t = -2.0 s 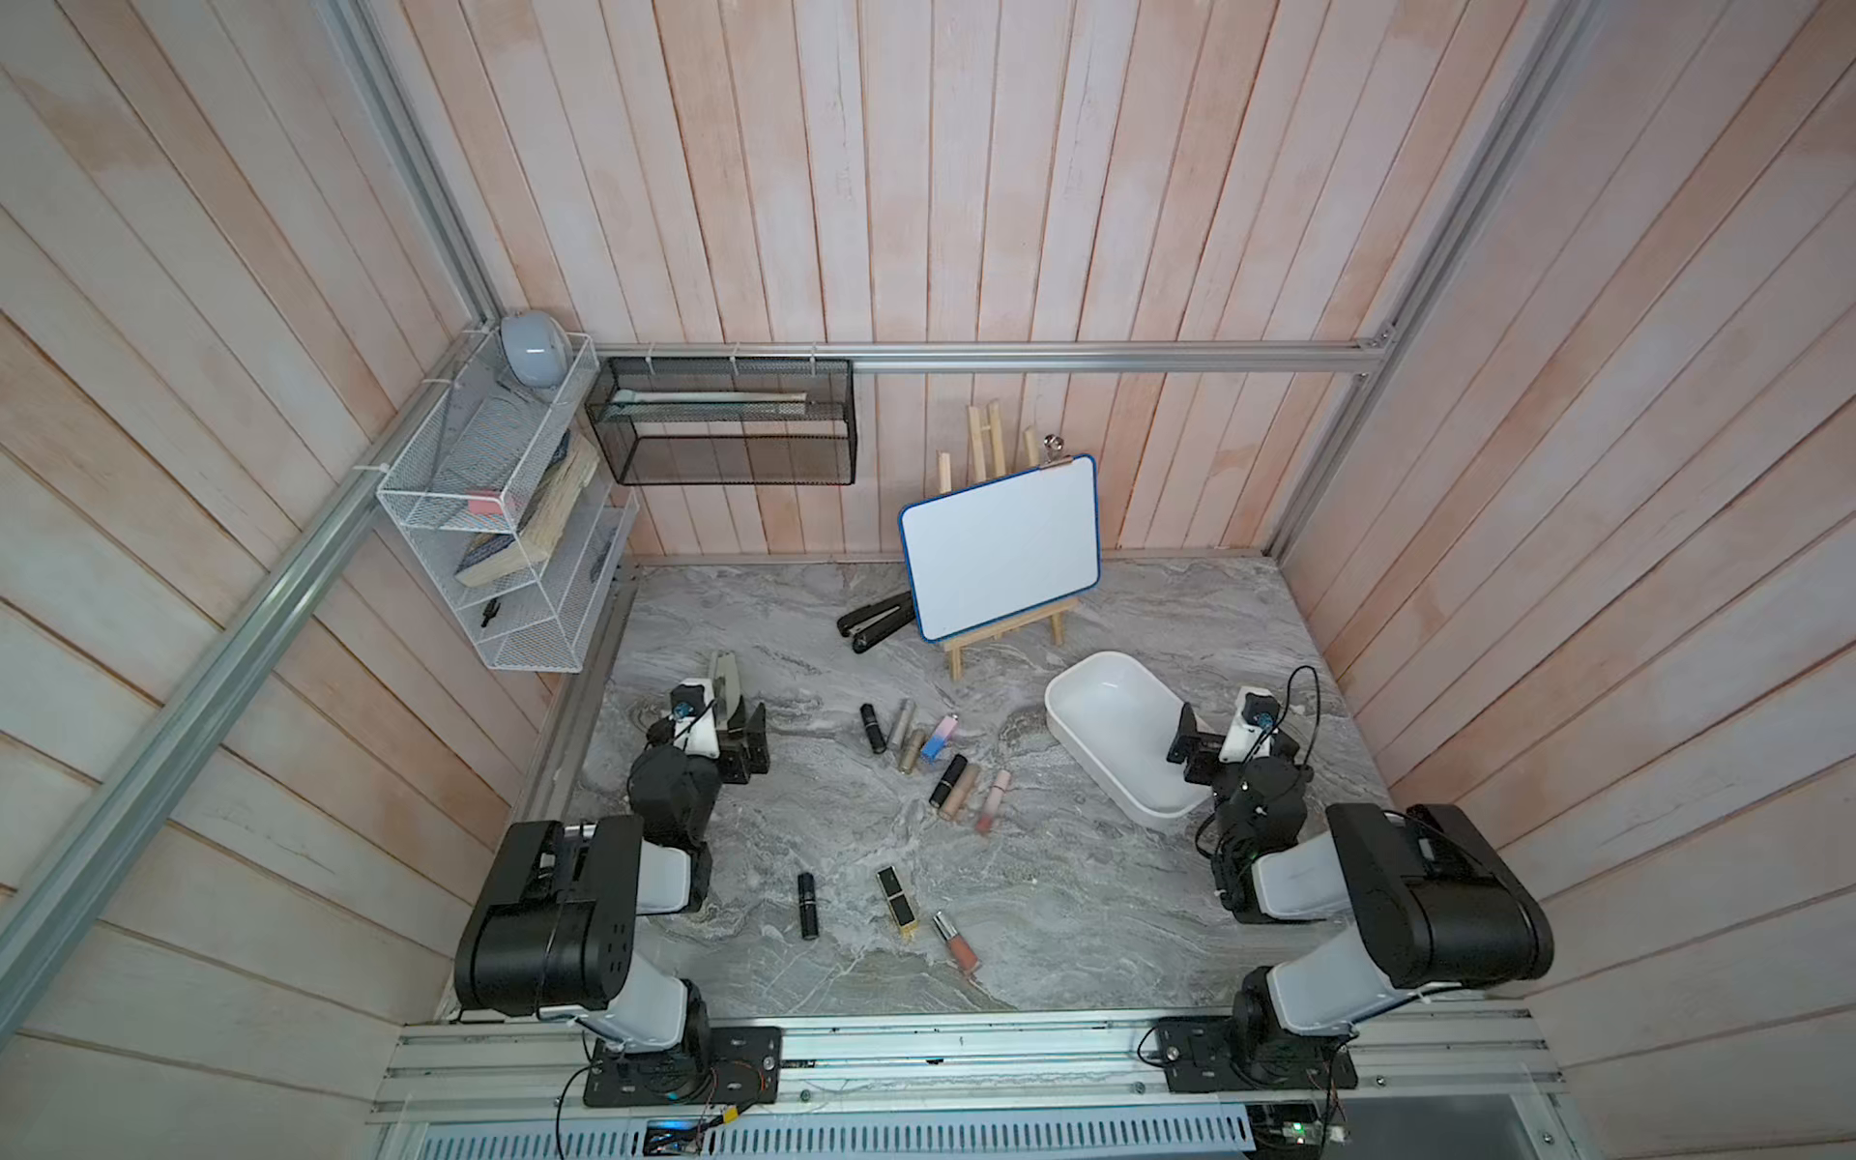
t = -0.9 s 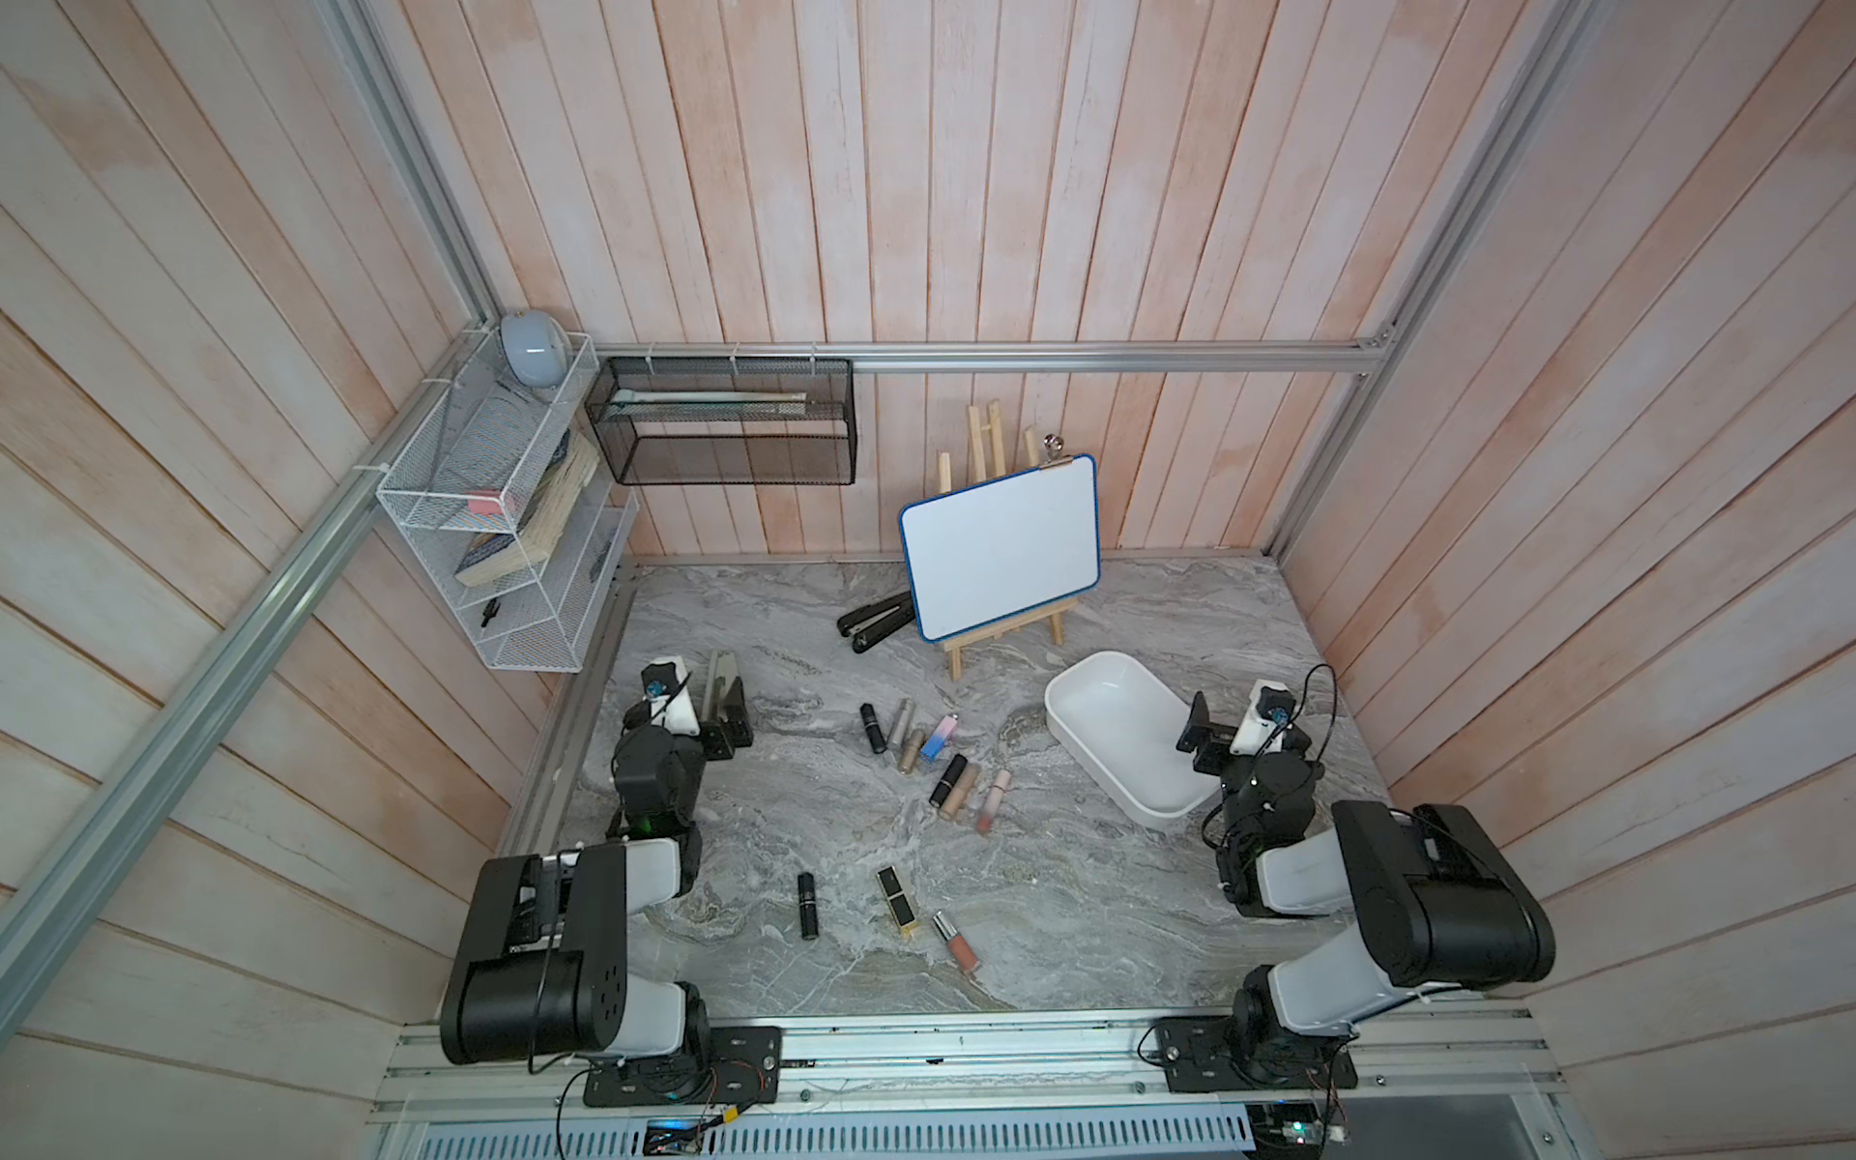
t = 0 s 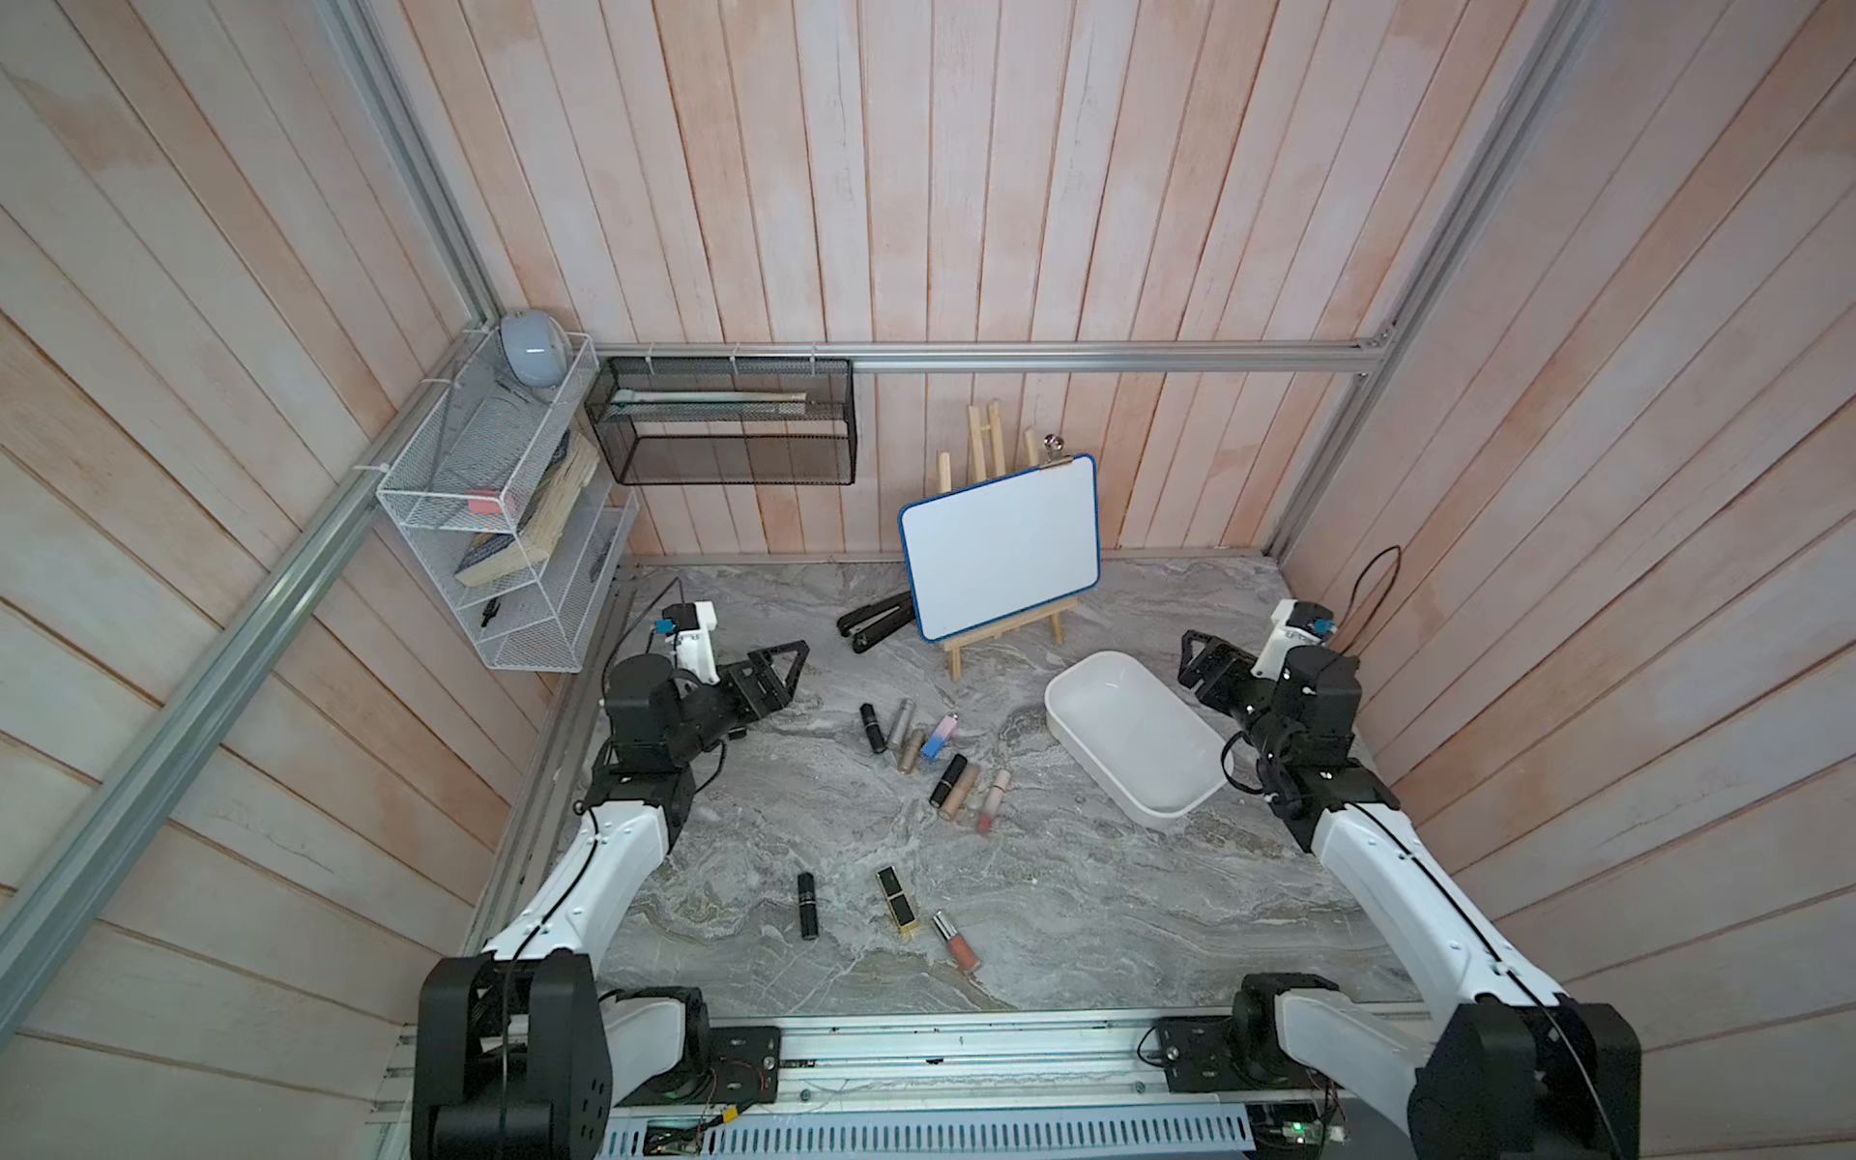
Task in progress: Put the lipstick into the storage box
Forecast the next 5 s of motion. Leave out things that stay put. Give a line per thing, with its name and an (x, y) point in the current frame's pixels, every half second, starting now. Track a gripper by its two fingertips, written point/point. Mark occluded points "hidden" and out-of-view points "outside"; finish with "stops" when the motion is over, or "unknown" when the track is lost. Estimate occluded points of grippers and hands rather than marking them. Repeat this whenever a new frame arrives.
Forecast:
white storage box: (1134, 734) (1134, 734) (1134, 734) (1134, 734) (1136, 735) (1136, 730) (1122, 720) (1096, 719) (1065, 711) (1046, 708) (1042, 708)
robot's left gripper: (762, 662)/(805, 647) (830, 718)/(876, 713) (836, 731)/(886, 730) (832, 729)/(883, 728) (830, 730)/(883, 728) (829, 731)/(882, 730) (829, 733)/(882, 732) stops
robot's right gripper: (1189, 635)/(1238, 660) (1143, 717)/(1195, 750) (1193, 777)/(1244, 826) (1186, 793)/(1223, 839) (1185, 801)/(1210, 828) (1203, 791)/(1206, 794) (1209, 739)/(1213, 741) (1185, 737)/(1189, 739) (1145, 720)/(1149, 721) (1113, 712)/(1127, 713) (1103, 693)/(1141, 695)

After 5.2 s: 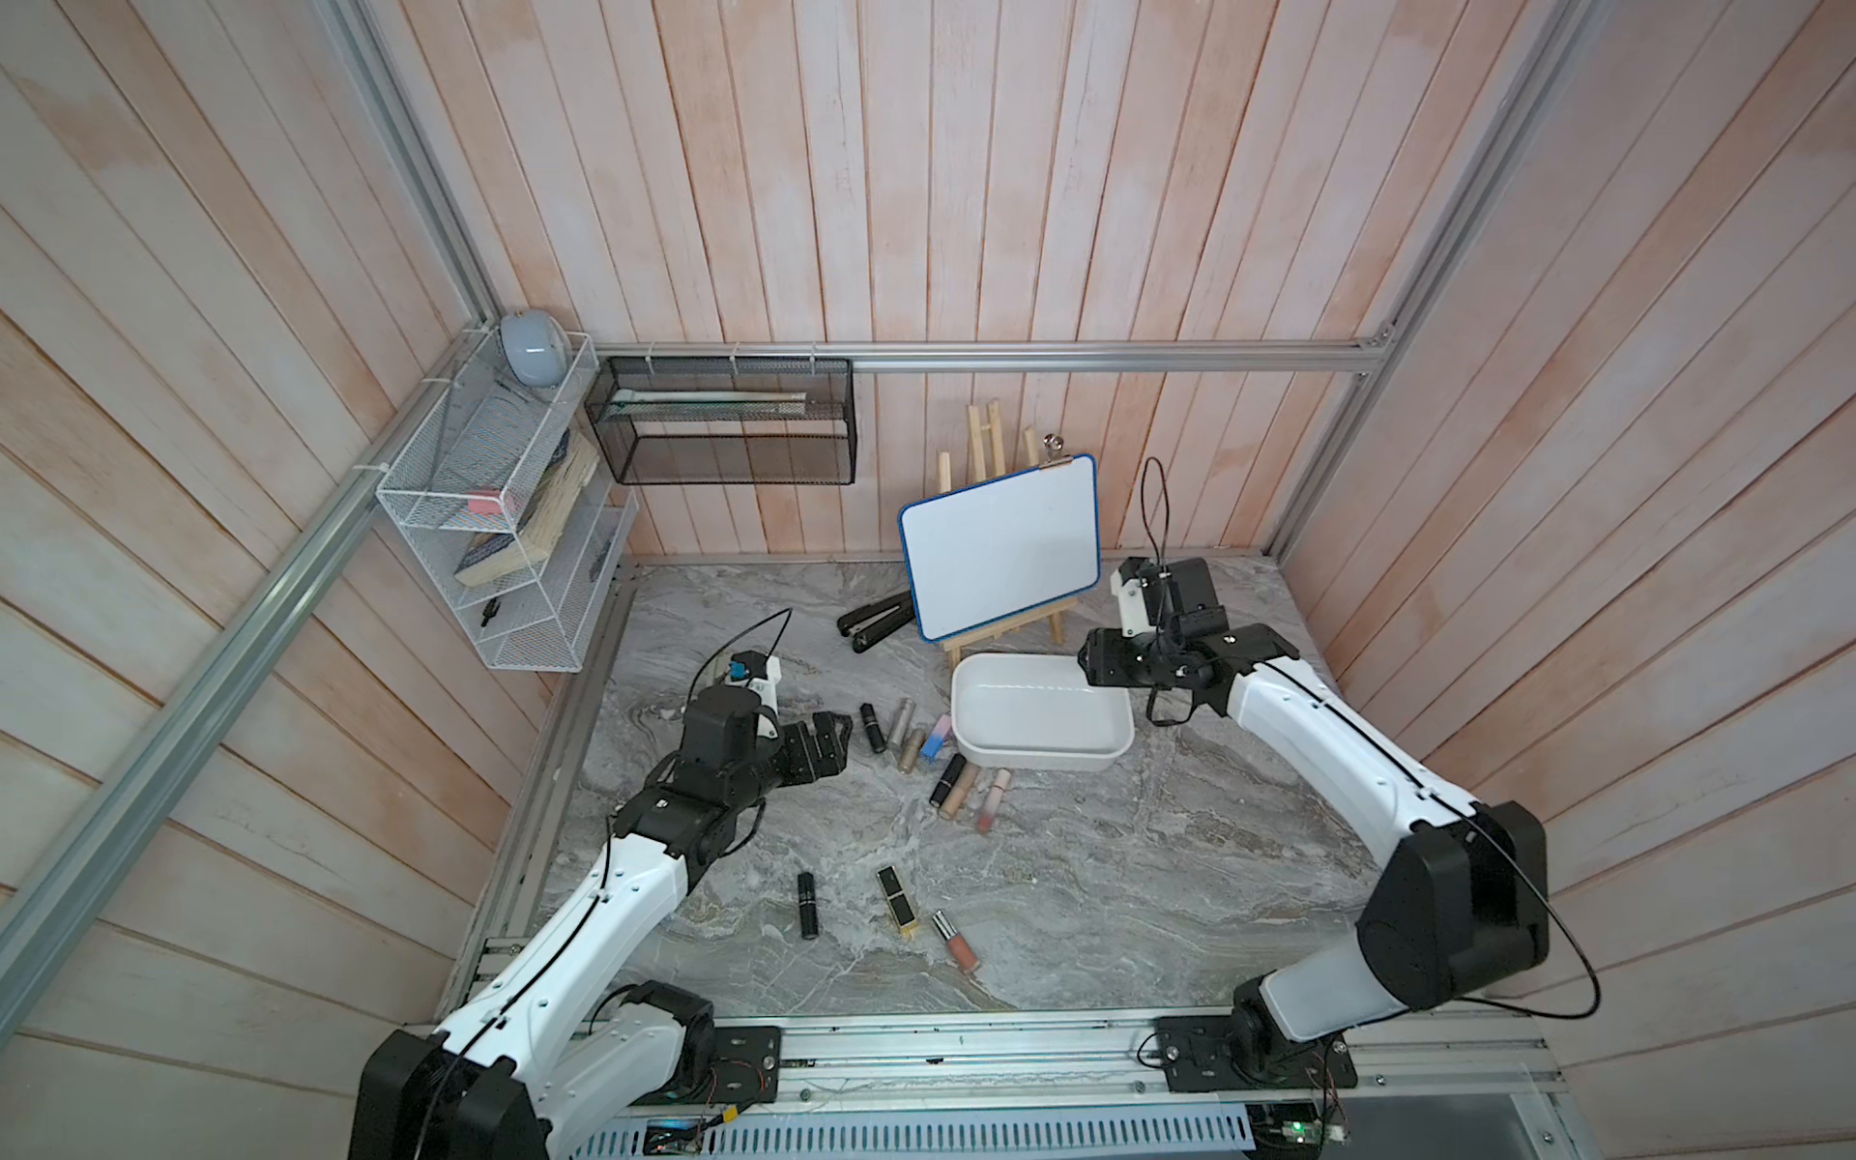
pale pink lip gloss tube: (992, 800) hidden hidden hidden hidden hidden hidden hidden hidden (1027, 719) (1020, 711)
robot's left gripper: (786, 735)/(850, 724) (768, 766)/(833, 748) (772, 807)/(837, 786) (777, 808)/(841, 787) (783, 802)/(846, 782) (786, 798)/(849, 780) (790, 797)/(852, 780) (792, 793)/(854, 776) (812, 788)/(869, 774) (867, 777)/(908, 767) (887, 782)/(920, 769)
robot's right gripper: (1081, 658)/(1120, 659) (978, 716)/(1016, 709) (941, 827)/(981, 820) (970, 829)/(1012, 828) (980, 813)/(1022, 815) (976, 809)/(1015, 809) (983, 811)/(1010, 811) (992, 813)/(1005, 813) (986, 806)/(999, 806) (1020, 725)/(1031, 727) (1014, 717)/(1024, 720)

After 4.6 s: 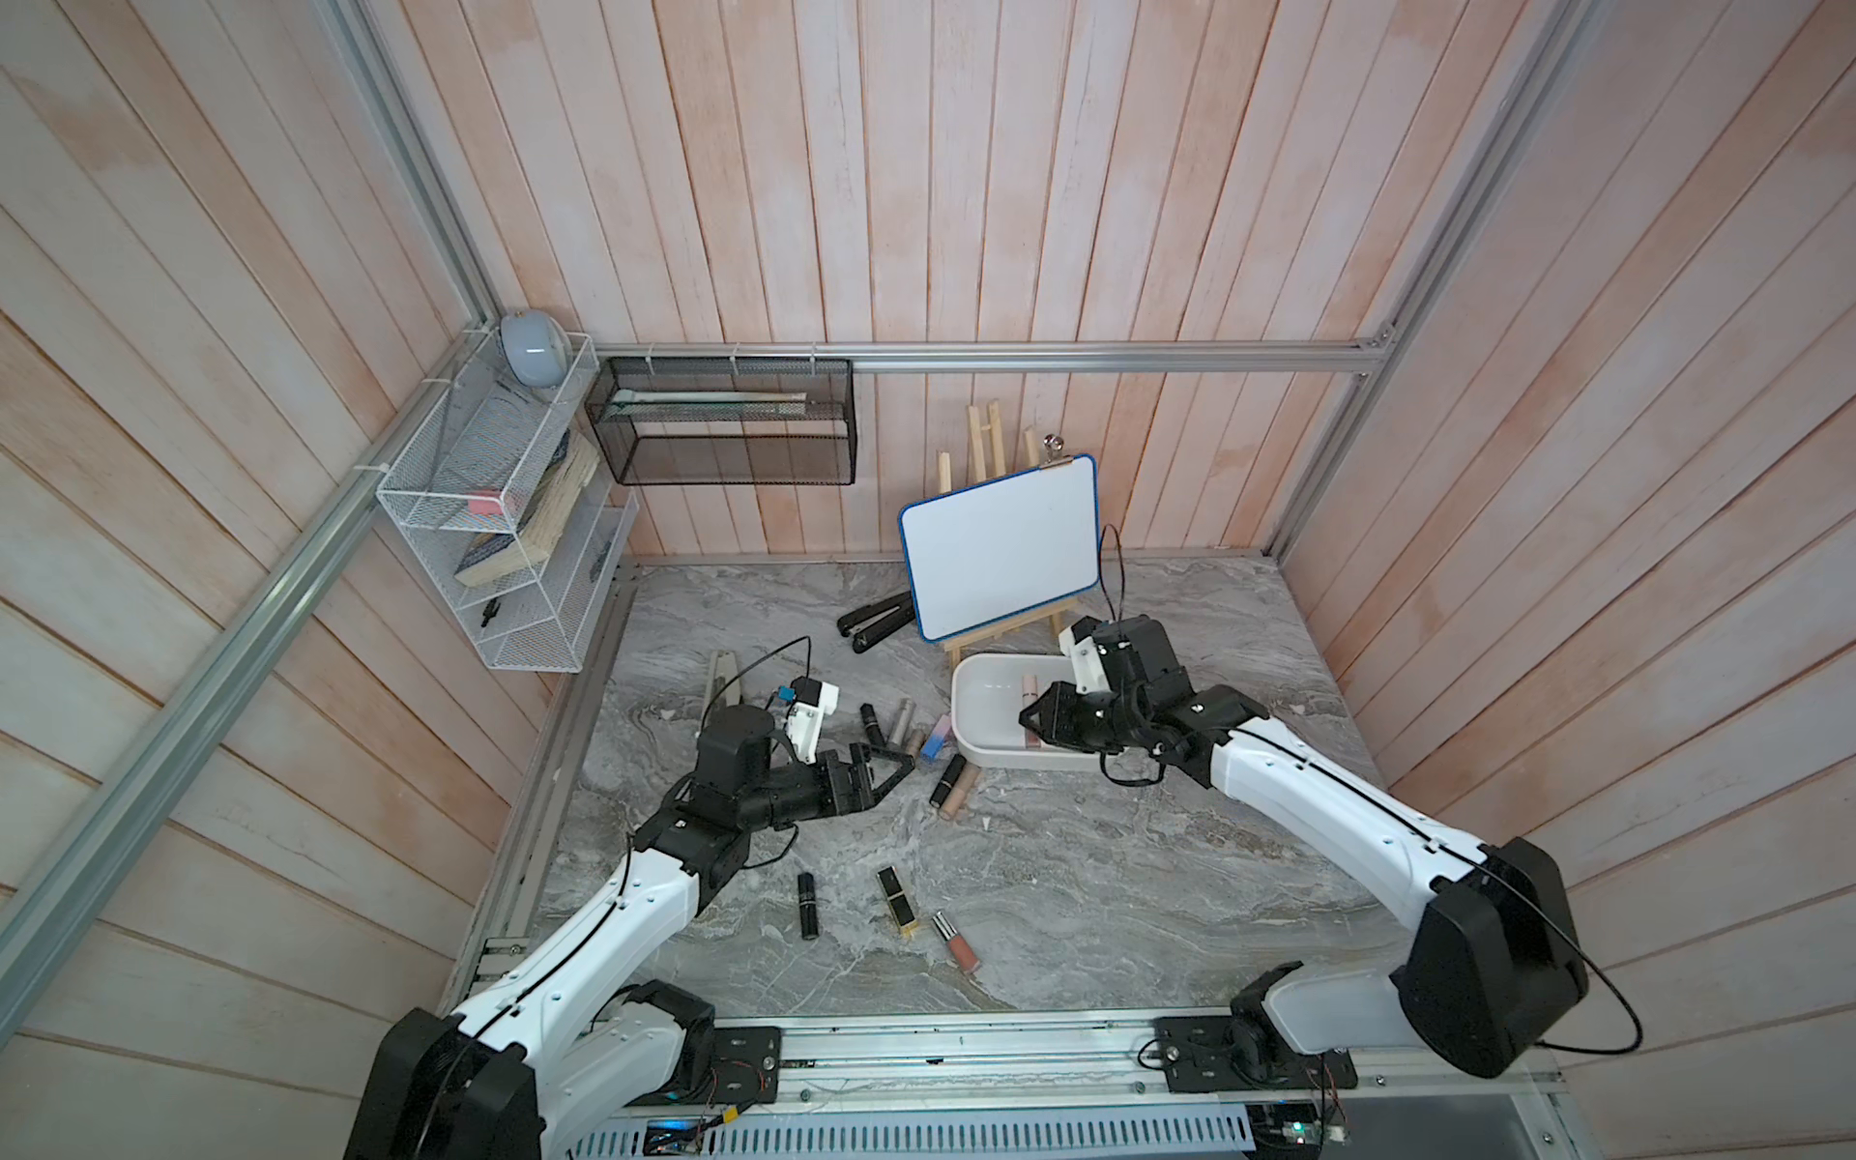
pale pink lip gloss tube: (1030, 713) (1018, 710) (1001, 708) (994, 710) stops
robot's left gripper: (872, 773)/(912, 764) (887, 782)/(920, 769) (881, 787)/(916, 776) (877, 792)/(914, 781) (875, 795)/(913, 785) (873, 800)/(911, 789) (872, 795)/(910, 786) (851, 805)/(894, 792) (802, 833)/(854, 804) stops
robot's right gripper: (1023, 717)/(1034, 720) (1010, 715)/(1019, 718) (991, 707)/(1000, 710) (983, 713)/(992, 716) (979, 715)/(989, 718) (974, 712)/(991, 717) (970, 666)/(999, 674) (935, 771)/(972, 762) (917, 886)/(958, 865) (927, 961)/(967, 936) (945, 965)/(980, 945)

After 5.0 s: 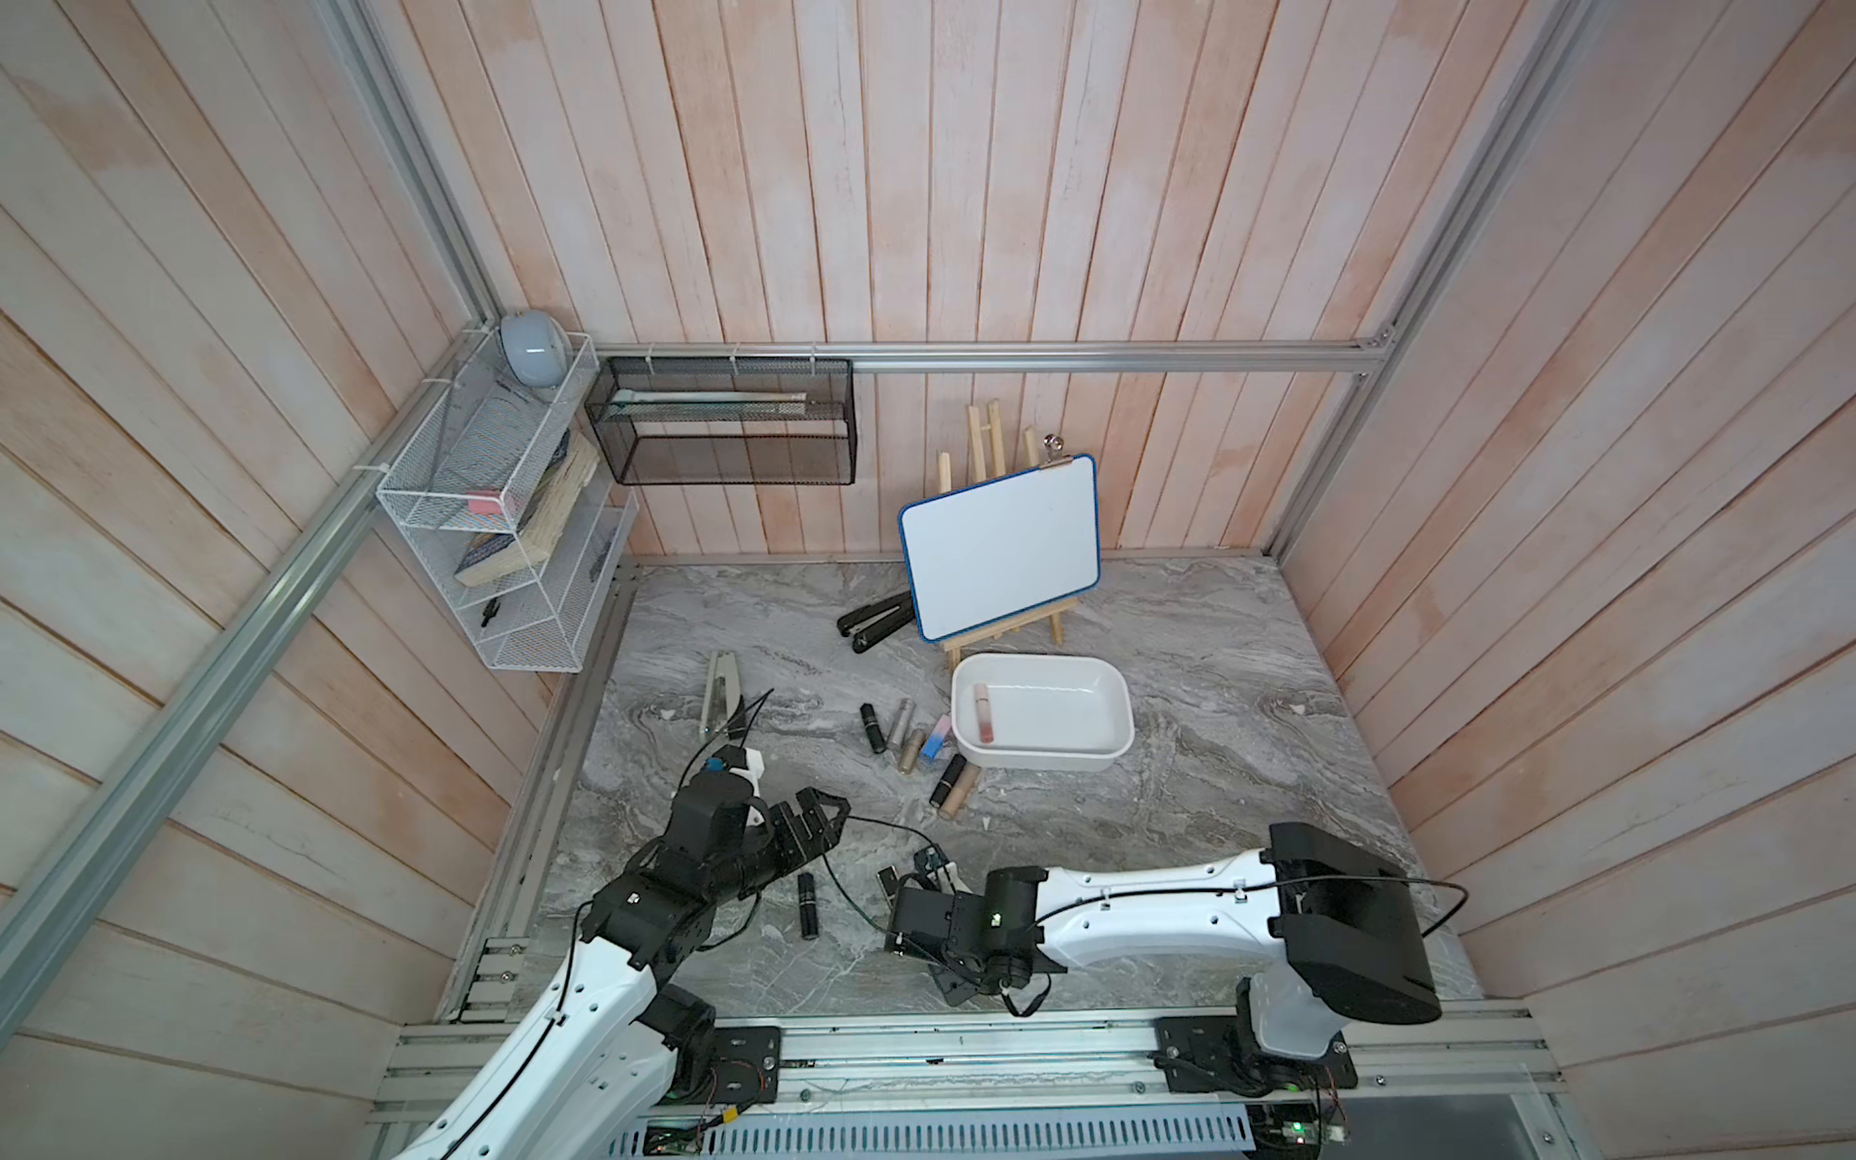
robot's left gripper: (793, 839)/(847, 806) (794, 839)/(847, 806) (795, 838)/(849, 805) (804, 828)/(856, 797) (839, 800)/(881, 784) (866, 792)/(902, 783) (883, 793)/(922, 783) (891, 756)/(941, 753) (883, 755)/(933, 754) (871, 743)/(920, 740) (867, 745)/(916, 742)
robot's right gripper: (947, 966)/(981, 946) (963, 963)/(991, 947) (960, 951)/(978, 941) (963, 925)/(979, 917) (986, 810)/(1003, 807) (1037, 715)/(1052, 717) (1023, 707)/(1037, 709) (997, 695)/(1010, 698) (995, 708)/(1008, 710) stops

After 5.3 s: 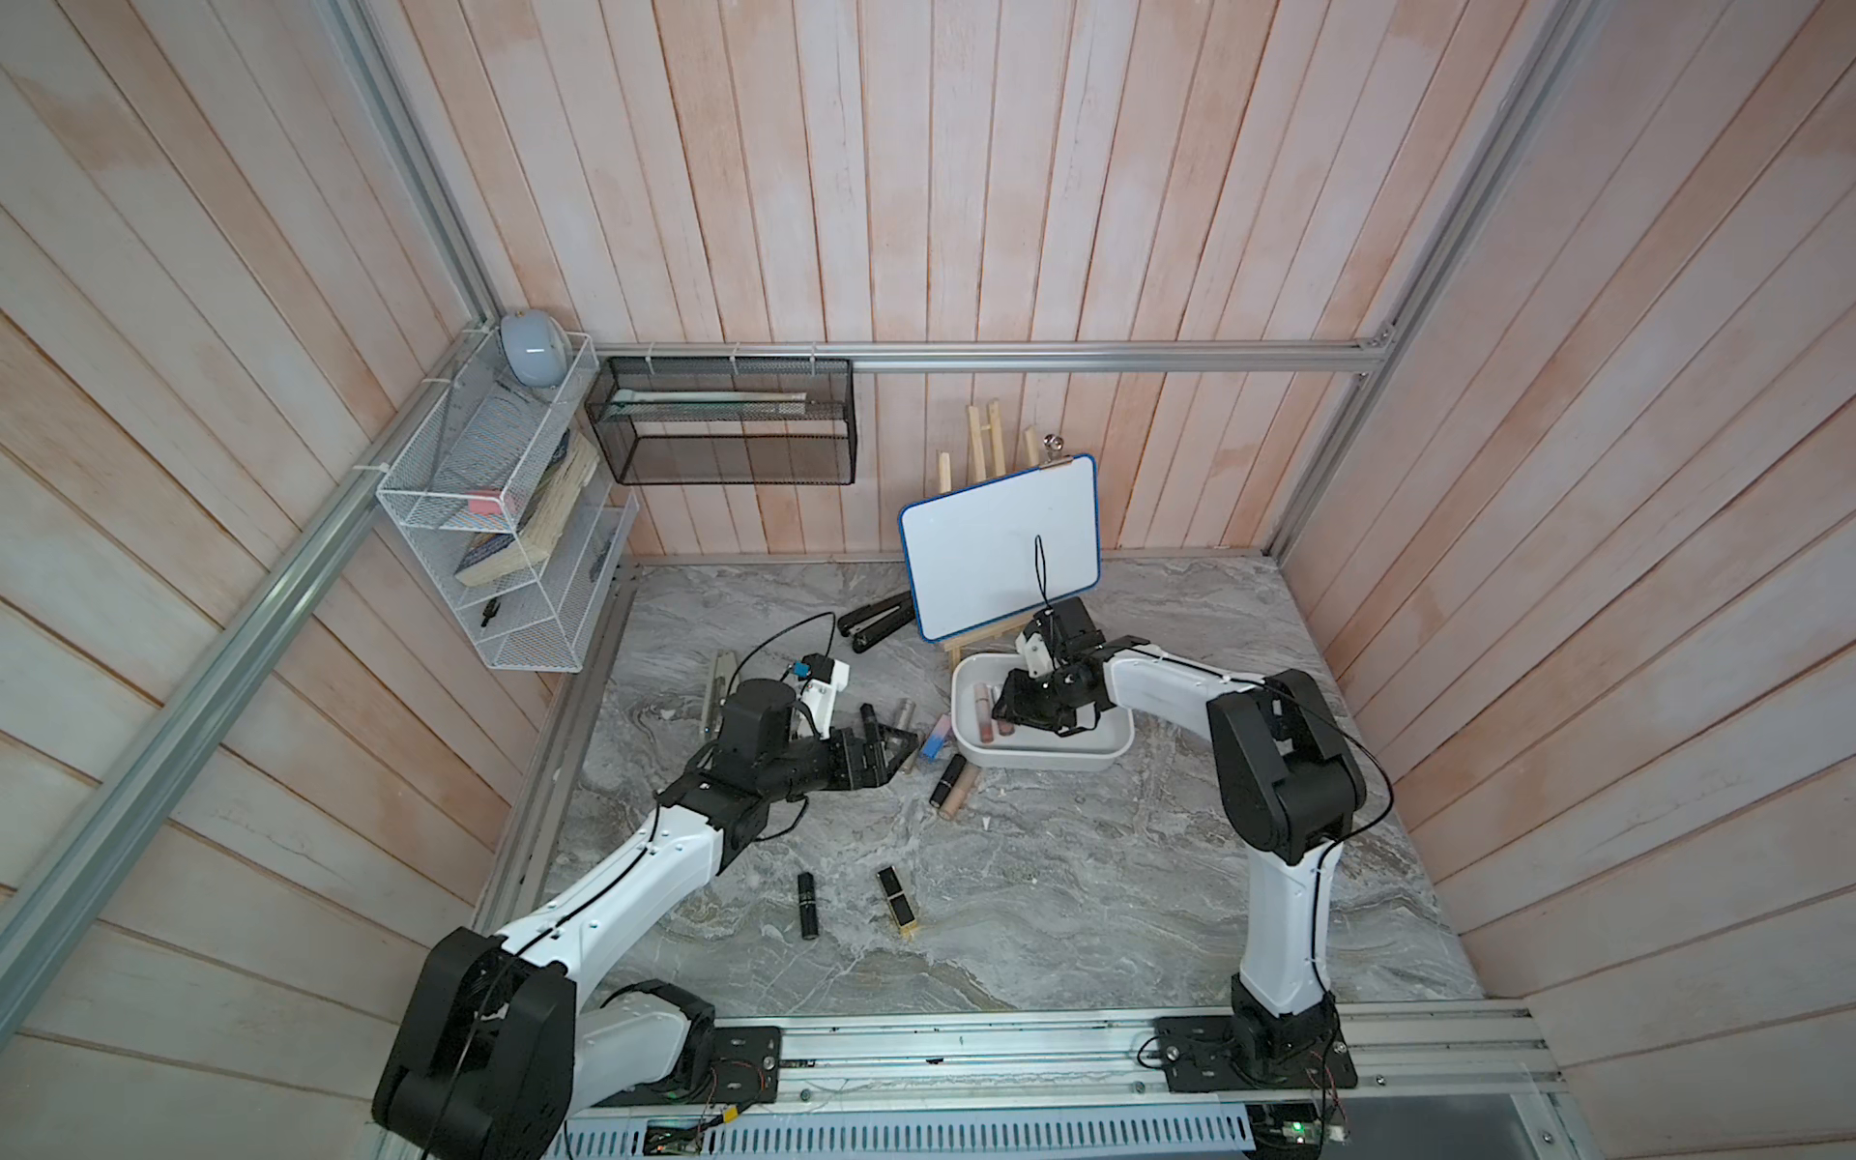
black and gold lipstick: (899, 902) (899, 902) (899, 902) (899, 902) (899, 902) (899, 902) (901, 901) (915, 879) (953, 804) (990, 733) (1012, 717)
robot's left gripper: (867, 745)/(916, 742) (849, 763)/(902, 754) (795, 810)/(854, 783) (763, 825)/(820, 784) (751, 833)/(807, 787) (749, 837)/(805, 791) (751, 835)/(807, 790) (753, 834)/(809, 790) (787, 819)/(840, 783) (856, 778)/(896, 757) (902, 795)/(942, 779)
robot's right gripper: (993, 714)/(1013, 718) (981, 687)/(1006, 689) (902, 825)/(937, 812) (891, 894)/(928, 875) (886, 905)/(922, 887) (880, 906)/(912, 889) (890, 902)/(914, 889) (897, 894)/(913, 885) (919, 815)/(935, 810) (992, 736)/(1008, 736) (1038, 708)/(1053, 710)

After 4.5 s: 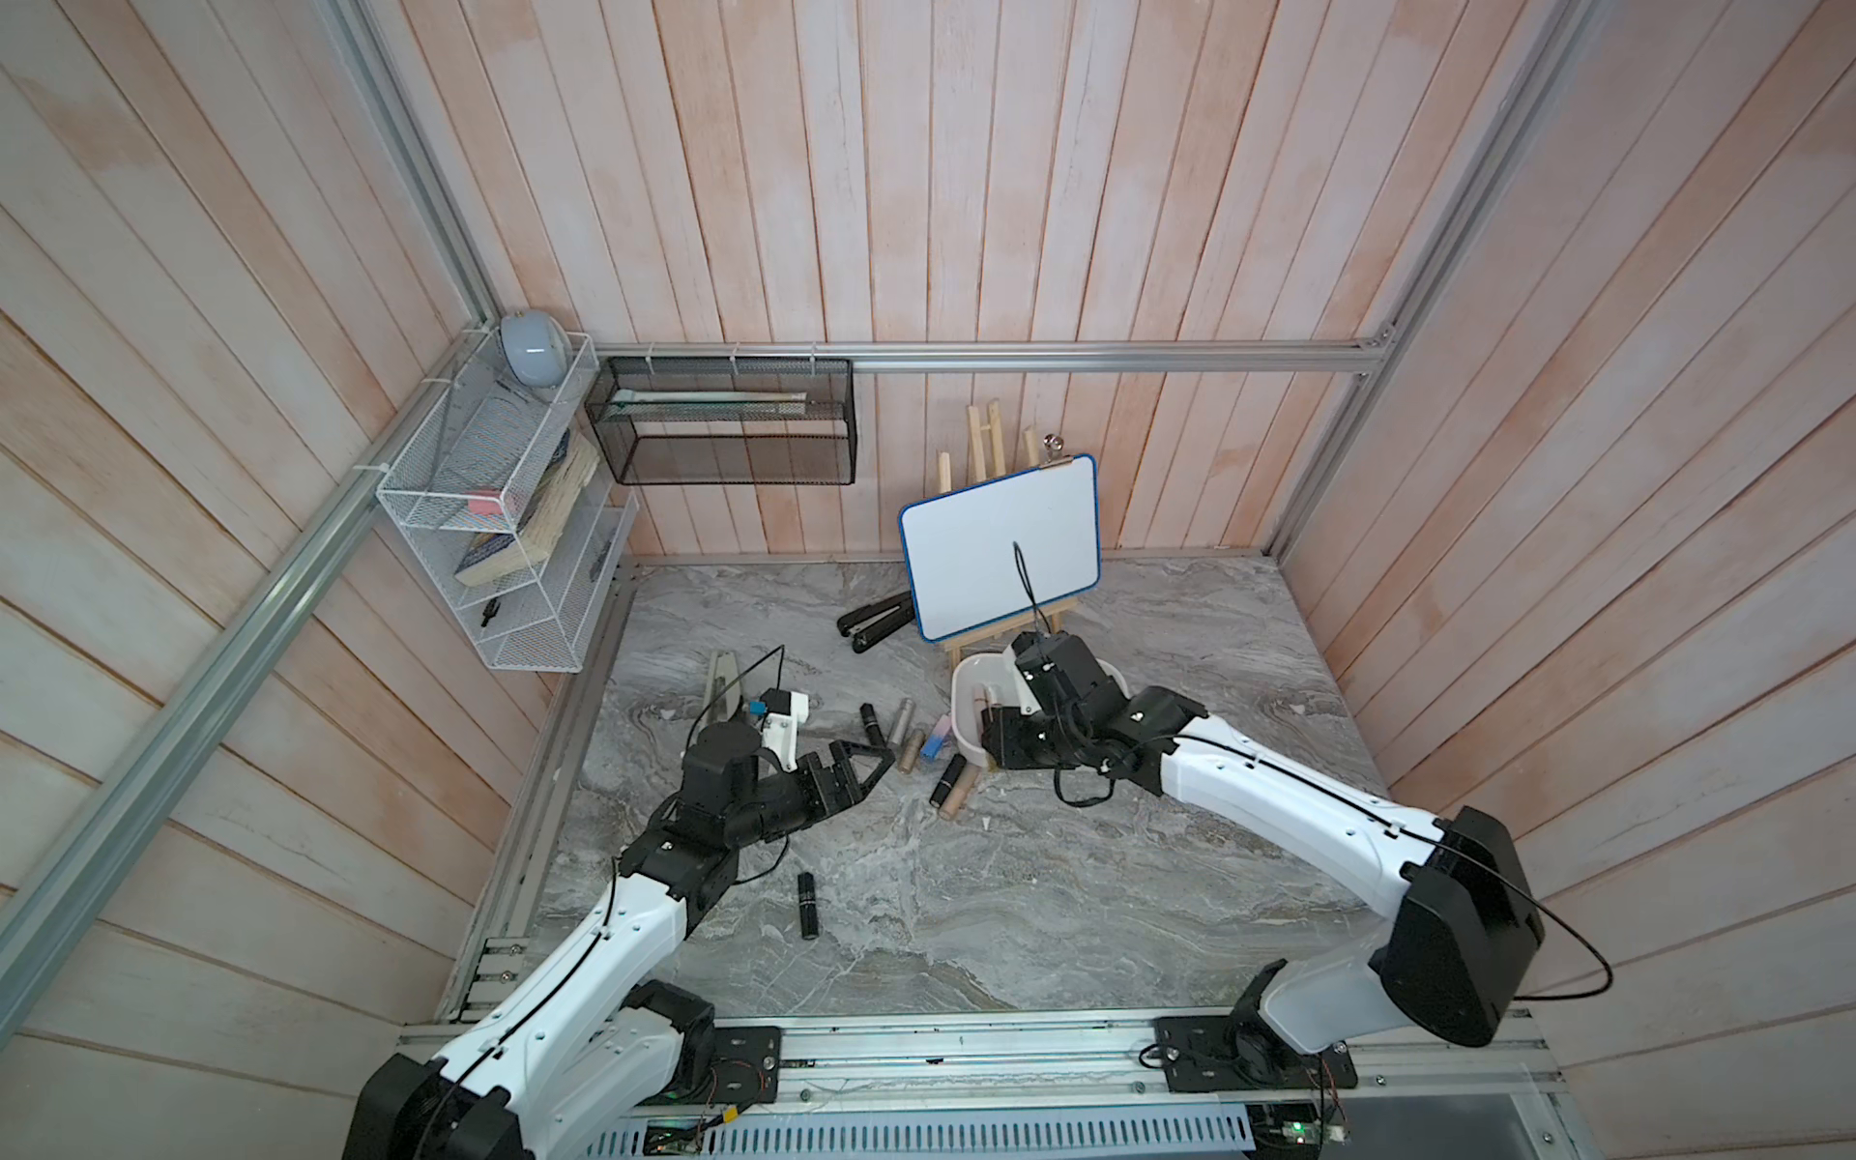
black and gold lipstick: (989, 734) (1011, 718) (1032, 702) (1024, 699) stops
robot's left gripper: (852, 779)/(892, 757) (901, 795)/(941, 779) (904, 797)/(944, 782) (903, 800)/(943, 786) (901, 804)/(942, 790) (885, 811)/(933, 797) (823, 806)/(885, 782) (767, 877)/(831, 835) (773, 907)/(823, 874) (783, 908)/(825, 885) (793, 902)/(821, 889)
robot's right gripper: (985, 740)/(1001, 740) (1038, 705)/(1053, 708) (1020, 708)/(1034, 710) (1008, 701)/(1022, 703) (1005, 697)/(1018, 699) (1002, 705)/(1021, 707) (1002, 698)/(1023, 700) (977, 666)/(1000, 666) (982, 688)/(1006, 689) stops

